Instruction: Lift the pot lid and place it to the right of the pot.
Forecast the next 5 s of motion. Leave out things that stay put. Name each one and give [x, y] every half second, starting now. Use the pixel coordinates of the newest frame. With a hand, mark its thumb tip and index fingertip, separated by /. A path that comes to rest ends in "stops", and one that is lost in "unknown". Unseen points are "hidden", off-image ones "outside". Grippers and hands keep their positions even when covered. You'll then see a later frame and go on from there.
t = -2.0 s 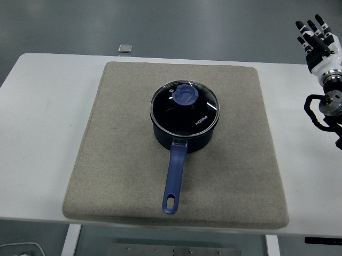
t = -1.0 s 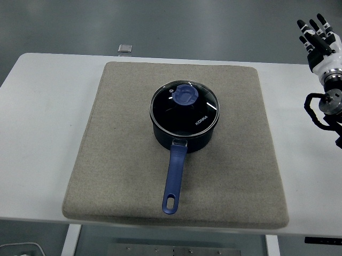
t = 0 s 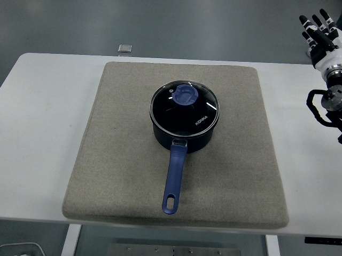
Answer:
white and black robot hand: [301, 17]/[321, 10] [291, 12]/[311, 0] [280, 3]/[294, 0] [249, 18]/[241, 0] [218, 52]/[191, 16] [199, 81]/[164, 42] [193, 94]/[157, 60] [192, 105]/[153, 76] [195, 110]/[157, 85] [200, 108]/[162, 84] [201, 109]/[164, 85]

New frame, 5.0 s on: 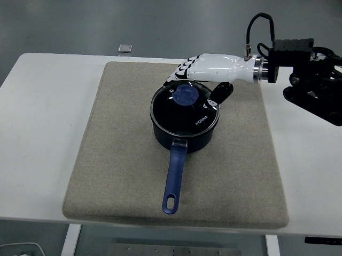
glass lid with blue knob: [184, 108] [184, 108] [183, 108] [183, 107] [183, 106] [187, 109] [190, 111] [191, 111] [202, 104] [200, 105] [199, 106]
white and black robot hand: [201, 109]/[164, 85] [197, 108]/[159, 85] [193, 113]/[159, 91] [193, 113]/[159, 91] [195, 114]/[162, 93] [193, 112]/[171, 101] [192, 113]/[175, 106] [193, 112]/[176, 106] [190, 101]/[180, 100] [190, 101]/[178, 100] [194, 109]/[163, 95]

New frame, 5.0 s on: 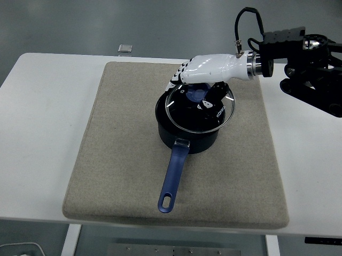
glass lid with blue knob: [200, 106] [195, 109] [193, 109] [193, 109] [193, 109] [193, 109] [193, 109] [193, 109] [193, 109] [191, 110] [190, 110]
white and black robot hand: [194, 108]/[164, 95] [199, 111]/[161, 91] [200, 111]/[161, 91] [202, 110]/[162, 92] [202, 109]/[164, 93] [200, 110]/[165, 95] [199, 110]/[165, 96] [197, 111]/[166, 98] [204, 107]/[169, 92] stops

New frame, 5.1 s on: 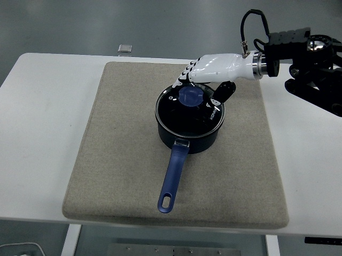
glass lid with blue knob: [190, 110] [190, 110] [190, 110] [190, 110] [190, 109] [196, 111] [196, 108] [202, 92] [229, 85] [253, 97] [250, 106]
white and black robot hand: [204, 108]/[169, 92] [204, 108]/[168, 91] [204, 111]/[167, 94] [204, 112]/[167, 97] [201, 113]/[170, 102] [198, 111]/[181, 104] [198, 108]/[181, 102] [202, 92]/[189, 87] [223, 72]/[218, 71] [247, 66]/[243, 67] [246, 72]/[242, 74]

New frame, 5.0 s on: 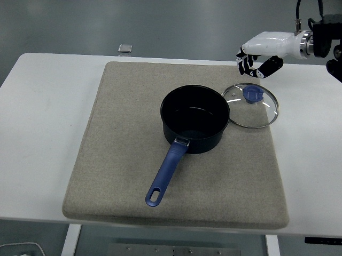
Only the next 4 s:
white and black robot hand: [246, 72]/[242, 74] [238, 84]/[215, 58] [224, 48]/[209, 18] [228, 15]/[228, 0] [240, 12]/[251, 0] [244, 16]/[256, 3] [248, 15]/[259, 9] [251, 18]/[262, 11] [258, 14]/[270, 6]

